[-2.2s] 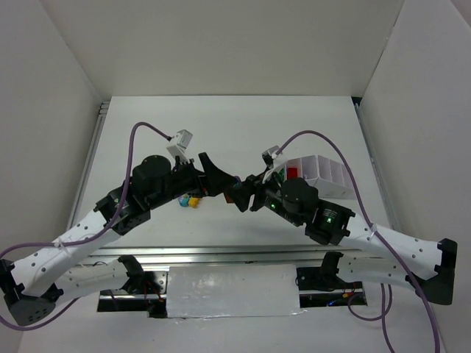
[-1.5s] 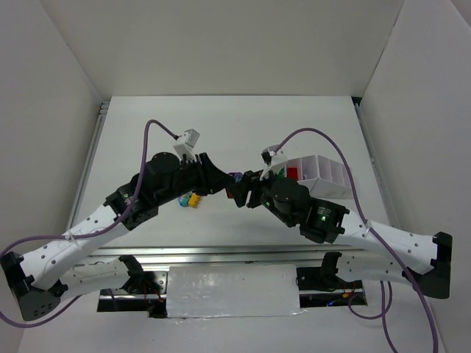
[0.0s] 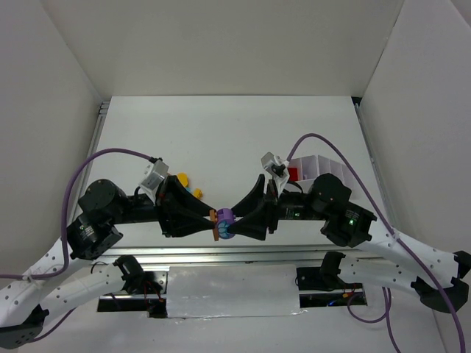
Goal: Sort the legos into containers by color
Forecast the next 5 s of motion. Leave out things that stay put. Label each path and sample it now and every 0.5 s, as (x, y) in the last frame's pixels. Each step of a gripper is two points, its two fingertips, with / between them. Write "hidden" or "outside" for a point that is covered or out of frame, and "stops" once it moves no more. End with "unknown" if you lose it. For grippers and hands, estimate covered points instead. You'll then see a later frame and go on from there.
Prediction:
purple round lego with paw print: (226, 223) (228, 225) (239, 201) (261, 186) (286, 174) (308, 163) (308, 167) (307, 172) hidden (307, 172) (307, 172)
brown flat lego plate: (214, 225) (216, 226) (211, 210) (201, 208) (191, 208) (181, 209) (182, 210) (188, 208) (204, 206) (221, 212) (234, 198)
robot's left gripper: (216, 214)/(215, 224) (216, 214)/(215, 225) (212, 203)/(213, 213) (185, 189)/(194, 192) (175, 196)/(184, 199) (177, 197)/(186, 201) (178, 198)/(187, 202) (177, 198)/(186, 202) (205, 196)/(209, 202) (220, 202)/(220, 209) (214, 189)/(220, 206)
robot's right gripper: (226, 228)/(226, 213) (229, 229)/(228, 219) (235, 217)/(237, 207) (287, 155)/(297, 155) (302, 149)/(312, 149) (304, 156)/(314, 156) (305, 159)/(315, 158) (298, 161)/(316, 161) (240, 207)/(243, 189) (224, 230)/(218, 208) (217, 216)/(215, 208)

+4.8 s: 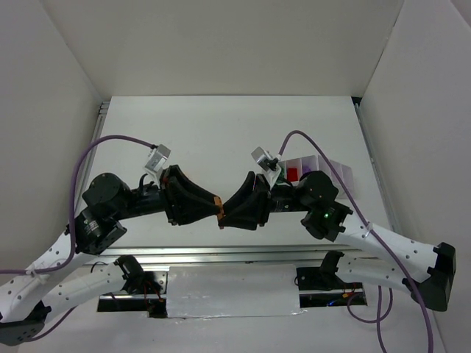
brown flat lego plate: (219, 212) (266, 167) hidden hidden hidden (325, 171) hidden hidden hidden hidden hidden
robot's left gripper: (220, 200)/(220, 208) (157, 175)/(181, 174) (138, 196)/(166, 196) (139, 195)/(167, 196) (139, 196)/(165, 198) (138, 196)/(165, 198) (138, 196)/(164, 198) (138, 196)/(165, 197) (137, 184)/(163, 172) (151, 181)/(169, 167) (161, 181)/(169, 175)
robot's right gripper: (218, 220)/(215, 211) (260, 172)/(267, 170) (319, 154)/(329, 156) (327, 163)/(337, 165) (324, 164)/(333, 165) (321, 165)/(331, 166) (318, 166)/(334, 168) (316, 162)/(334, 165) (291, 153)/(317, 158) (249, 200)/(269, 197) (250, 205)/(266, 199)

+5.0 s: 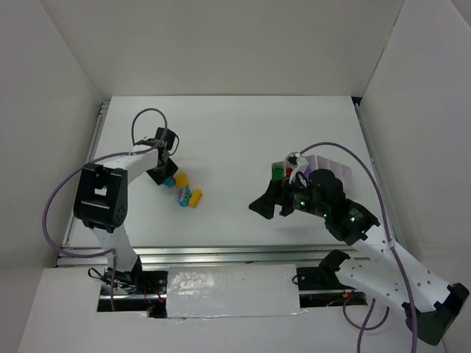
teal rectangular lego brick: (166, 179) (196, 180) (226, 182) hidden hidden (253, 196) (250, 202) (248, 204) (246, 212) (247, 216) (247, 218)
brown flat lego plate: hidden hidden (232, 178) (251, 179) hidden (261, 193) (258, 199) (254, 201) (252, 210) (253, 215) (254, 218)
robot's left gripper: (160, 182)/(169, 174) (158, 172)/(165, 165) (220, 179)/(230, 175) (243, 184)/(253, 180) (241, 183)/(266, 178) (229, 173)/(240, 192) (247, 190)/(249, 212) (250, 196)/(251, 206) (249, 207)/(249, 218) (252, 210)/(251, 221) (251, 211)/(251, 222)
robot's right gripper: (249, 205)/(266, 199) (251, 207)/(265, 201) (242, 198)/(254, 195) (246, 187)/(253, 186) (246, 192)/(251, 190) (258, 197)/(260, 192) (256, 213)/(254, 205) (250, 210)/(248, 201) (260, 217)/(257, 196) (252, 211)/(250, 197) (248, 211)/(247, 202)

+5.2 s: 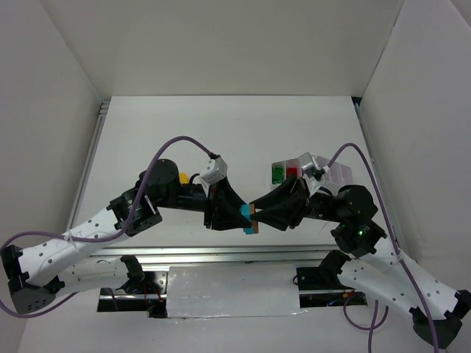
teal rectangular lego brick: (247, 219) (233, 208) (210, 201) (189, 215) (187, 218) (187, 219) (188, 218) (219, 192) (241, 197) (272, 172) (300, 144)
brown flat lego plate: (254, 218) (266, 202) (280, 173) hidden (325, 166) (323, 169) hidden hidden hidden hidden hidden
robot's left gripper: (251, 212)/(250, 223) (238, 208)/(239, 220) (205, 195)/(213, 202) (189, 209)/(197, 216) (187, 213)/(194, 221) (187, 213)/(194, 221) (188, 212)/(195, 220) (217, 182)/(224, 189) (246, 194)/(250, 202) (240, 181)/(252, 200) (160, 163)/(188, 166)
robot's right gripper: (251, 214)/(250, 204) (255, 213)/(255, 203) (310, 148)/(319, 150) (330, 143)/(339, 145) (325, 150)/(333, 152) (325, 154)/(334, 156) (315, 151)/(332, 154) (253, 212)/(252, 190) (241, 215)/(238, 199) (240, 203)/(240, 195) (310, 146)/(320, 148)

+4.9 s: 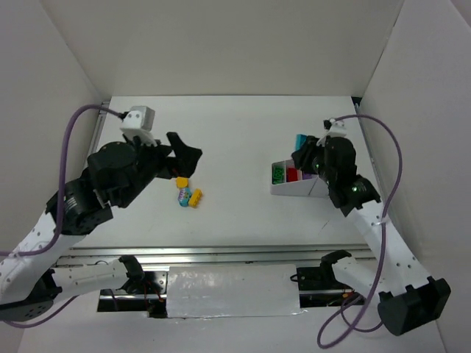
teal rectangular lego brick: (300, 144) hidden hidden hidden hidden hidden hidden (333, 174) stops
robot's left gripper: (172, 149)/(200, 151) (165, 192)/(192, 199) (163, 191)/(189, 199) (161, 191)/(187, 199) (162, 192)/(188, 200) (163, 192)/(188, 201) (163, 192)/(188, 201) (149, 189)/(177, 190) (157, 190)/(180, 184) (173, 193)/(191, 189) (174, 196)/(189, 192)
robot's right gripper: (292, 154)/(301, 155) (333, 150)/(344, 150) (332, 168)/(342, 168) (336, 180)/(346, 181) (333, 176)/(343, 177) (333, 177)/(343, 177) (331, 176)/(343, 177) (296, 147)/(323, 143) (258, 184)/(279, 178) (253, 207)/(271, 199) (250, 216)/(266, 207)

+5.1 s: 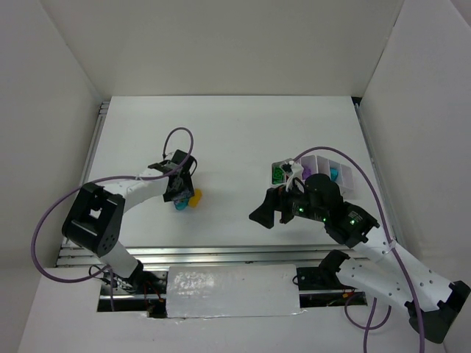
teal rounded lego with printed picture: (182, 201) (181, 203) (190, 197) (206, 193) (218, 197) (260, 177) (306, 154) (325, 156) (338, 161) (335, 173) (335, 174)
robot's left gripper: (173, 198)/(188, 195) (174, 200)/(185, 197) (172, 191)/(184, 187) (212, 187)/(222, 182) (218, 191)/(228, 186) (206, 173)/(229, 164) (156, 186)/(183, 183) (153, 195)/(179, 195) stops
robot's right gripper: (249, 215)/(266, 206) (248, 216)/(264, 207) (239, 223)/(253, 214) (215, 212)/(228, 203) (217, 194)/(223, 192) (234, 188)/(241, 185) (302, 154)/(311, 153) (331, 154)/(340, 152) (336, 161)/(346, 160) (336, 168)/(345, 168) (328, 169)/(345, 168)

